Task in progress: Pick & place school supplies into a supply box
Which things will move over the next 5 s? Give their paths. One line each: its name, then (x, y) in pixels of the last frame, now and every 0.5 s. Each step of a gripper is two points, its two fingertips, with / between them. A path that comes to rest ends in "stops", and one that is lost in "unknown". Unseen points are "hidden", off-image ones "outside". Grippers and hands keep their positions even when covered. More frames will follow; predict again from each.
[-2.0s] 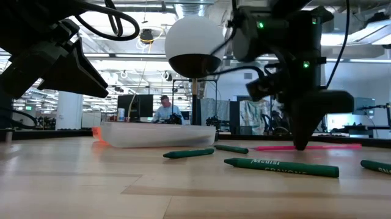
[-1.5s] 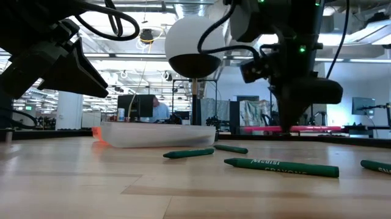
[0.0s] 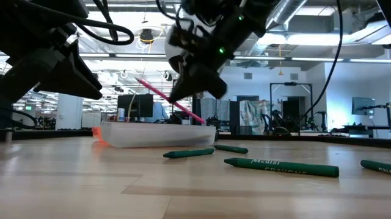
robot's left gripper: (101, 89)/(100, 97) (100, 89)/(100, 97) (101, 89)/(100, 97) (103, 91)/(102, 98) (155, 77)/(157, 80) (187, 87)/(192, 86) (201, 100)/(207, 99) (197, 123)/(204, 124) (198, 151)/(205, 155) (188, 173)/(189, 174) (176, 182)/(176, 184)
robot's right gripper: (170, 100)/(170, 100) (172, 103)/(172, 101) (180, 100)/(180, 96) (218, 84)/(217, 82) (271, 39)/(266, 42) (290, 30)/(281, 35) (286, 50)/(277, 53) (284, 58)/(276, 61) (285, 61)/(276, 64) (286, 67)/(277, 70) (287, 76)/(278, 79)

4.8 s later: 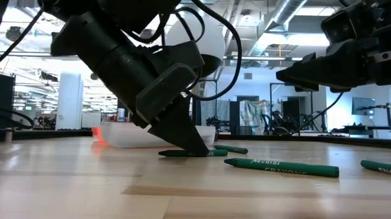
green crayon: (193, 153) (166, 154) (139, 156) (126, 156) (118, 155) (119, 143) (134, 113) (145, 93) (139, 110) hidden hidden
robot's left gripper: (179, 181)/(180, 182) (162, 182)/(162, 183) (118, 182)/(117, 183) (110, 182)/(108, 184) (120, 174)/(119, 175) (124, 155)/(124, 155) (143, 138)/(142, 138) (154, 93)/(154, 93) (143, 110)/(143, 111) (144, 112)/(145, 115) (144, 106)/(144, 110)
robot's right gripper: (287, 74)/(278, 77) (289, 84)/(280, 87) (289, 86)/(280, 89) (289, 86)/(280, 89) (289, 86)/(280, 89) (289, 87)/(280, 90) (290, 91)/(281, 93) (289, 90)/(280, 93) (291, 99)/(282, 101) (291, 99)/(282, 101) (281, 93)/(274, 96)

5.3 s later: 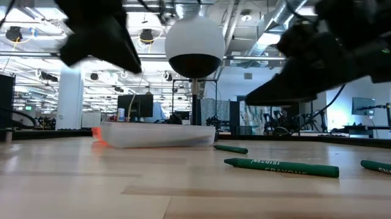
green crayon: (231, 149) (231, 149) (231, 149) (232, 148) (232, 148) (232, 148) (233, 148) (250, 149) (266, 150) (274, 151) (277, 151)
robot's left gripper: (139, 70)/(139, 75) outside outside (96, 2)/(95, 6) stops
robot's right gripper: (249, 99)/(247, 102) (230, 103)/(232, 106) (232, 128)/(235, 129) (226, 149)/(230, 148) (242, 160)/(243, 159) (250, 166)/(250, 166) (255, 169)/(254, 167) (268, 166)/(268, 166) (300, 167)/(299, 167) (310, 164)/(307, 163) (302, 163)/(300, 162)

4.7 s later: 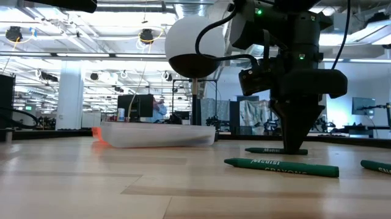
green crayon: (277, 151) (277, 151) (277, 151) (277, 151) (277, 151) (276, 151) (276, 151) (268, 143) (231, 117) (177, 102) (180, 116)
robot's right gripper: (309, 164)/(306, 163) (301, 163)/(299, 162) (299, 163)/(296, 162) (295, 162)/(293, 161) (291, 161)/(288, 160) (295, 161)/(294, 161) (295, 161)/(295, 161) (292, 160)/(291, 159) (237, 119)/(237, 119) (183, 99)/(182, 99) (186, 120)/(185, 118)

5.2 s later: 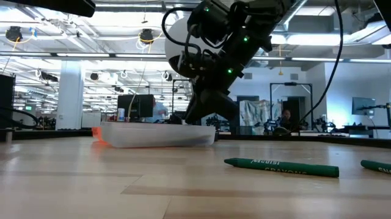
green crayon: (185, 122) (185, 136) stops
green crayon: (282, 167) (282, 167) (282, 167) (282, 167) (282, 167) (282, 167) (281, 167) (281, 167) (278, 167) (231, 162) (185, 159)
robot's left gripper: (93, 9)/(92, 13) (93, 12)/(92, 16) (116, 37)/(116, 44) (182, 75)/(181, 83) (275, 84)/(274, 86) (301, 126)/(303, 131) (301, 136)/(303, 140) (280, 171)/(280, 176) (257, 184)/(256, 185) (211, 187)/(210, 188) (154, 182)/(153, 183)
robot's right gripper: (187, 121)/(186, 118) (202, 102)/(200, 98) (251, 78)/(248, 77) (292, 45)/(284, 48) (322, 40)/(309, 44) (348, 55)/(333, 58) (348, 57)/(333, 59) (348, 64)/(334, 66) (348, 61)/(333, 64) (348, 64)/(334, 68) (347, 70)/(333, 73)

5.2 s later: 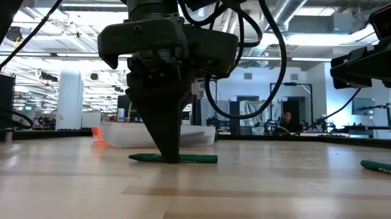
green crayon: (173, 158) (174, 158) (169, 140) (162, 116) (150, 105) (141, 114) hidden hidden hidden hidden hidden
robot's left gripper: (150, 182)/(149, 183) (158, 176)/(156, 178) (158, 175)/(157, 175) (156, 132)/(156, 132) (150, 105)/(150, 105) (139, 113)/(139, 116) (144, 103)/(142, 112) (136, 37)/(137, 47) (120, 9)/(121, 15) (118, 11)/(119, 17) (118, 12)/(119, 18)
robot's right gripper: (347, 70)/(333, 74) (347, 72)/(334, 75) (347, 72)/(334, 75) (347, 72)/(334, 75) (346, 75)/(332, 78) (346, 77)/(333, 81) (357, 72)/(340, 75) (390, 52)/(362, 58) outside/(376, 111) outside outside/(380, 163)

